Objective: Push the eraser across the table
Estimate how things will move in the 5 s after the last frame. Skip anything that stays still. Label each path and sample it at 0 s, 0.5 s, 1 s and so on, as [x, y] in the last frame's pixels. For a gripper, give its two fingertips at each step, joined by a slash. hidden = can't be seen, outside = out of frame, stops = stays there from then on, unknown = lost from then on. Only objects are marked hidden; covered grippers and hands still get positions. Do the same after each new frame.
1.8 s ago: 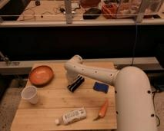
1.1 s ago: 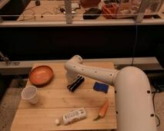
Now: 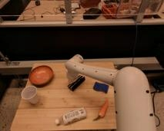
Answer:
black eraser with white stripes: [76, 83] [77, 83] [77, 83] [78, 83] [79, 83] [79, 84] [80, 84] [80, 85] stops
robot's right gripper: [71, 83]/[70, 82] [71, 82]/[71, 82] [71, 82]/[71, 81] [72, 81]/[71, 81] [72, 81]/[71, 80] [73, 82]/[72, 81] [73, 83]/[73, 82] [73, 83]/[73, 83] stops

